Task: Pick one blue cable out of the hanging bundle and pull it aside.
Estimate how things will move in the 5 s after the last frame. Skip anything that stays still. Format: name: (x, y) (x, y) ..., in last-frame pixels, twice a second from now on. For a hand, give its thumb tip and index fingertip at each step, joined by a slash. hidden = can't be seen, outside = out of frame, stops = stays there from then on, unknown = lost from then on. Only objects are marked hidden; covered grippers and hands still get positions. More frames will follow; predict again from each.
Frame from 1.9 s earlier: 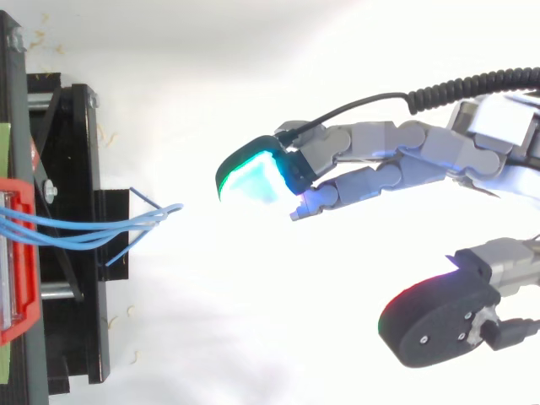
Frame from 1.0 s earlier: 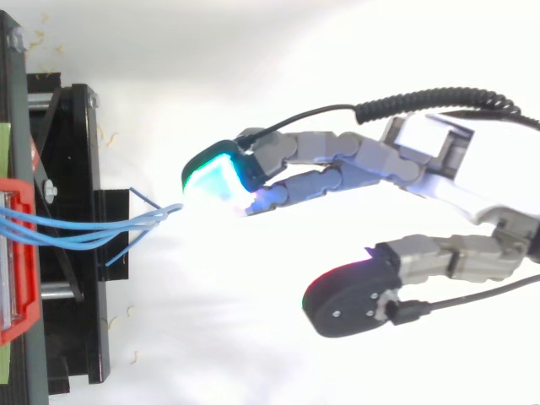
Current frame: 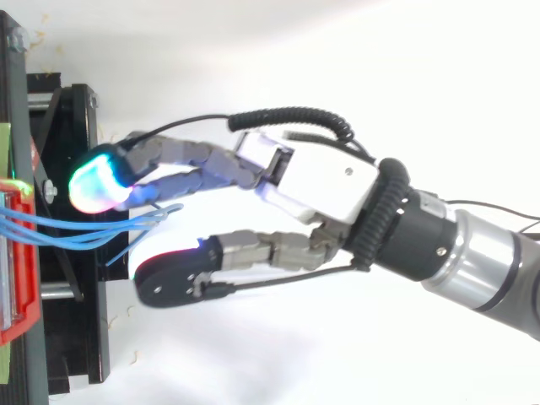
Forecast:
blue cable: (89, 224) (89, 236) (92, 238) (94, 246) (97, 259) (96, 264) (101, 257) (104, 234) (109, 227) (115, 232) (116, 234)
robot hand: (132, 270)/(81, 205) (108, 305)/(62, 245) (100, 287)/(67, 246) (99, 296)/(72, 262) (102, 327)/(75, 299) (89, 341)/(72, 316) (95, 319)/(84, 311) (115, 271)/(107, 271) (130, 280)/(114, 262) (127, 296)/(113, 270) (120, 289)/(112, 272)

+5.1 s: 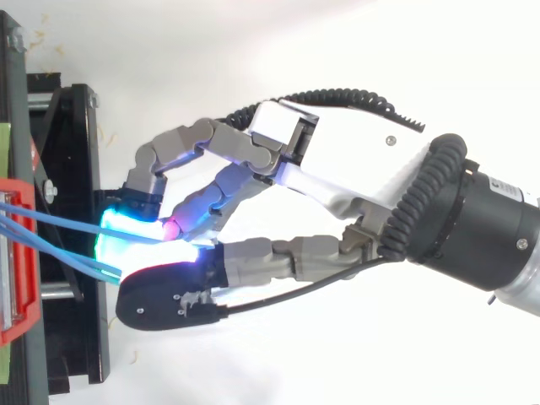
blue cable: (116, 234) (123, 224) (120, 213) (121, 212) (121, 212) (121, 199) (122, 197) (123, 200) (123, 205) stops
robot hand: (118, 287)/(111, 272) (139, 311)/(118, 265) (132, 243)/(127, 251) (135, 249)/(134, 249) (129, 236)/(136, 248) (139, 221)/(144, 228) (153, 219)/(153, 228) (166, 221)/(163, 233) (164, 225)/(153, 240) (161, 229)/(147, 245) (160, 229)/(147, 245)

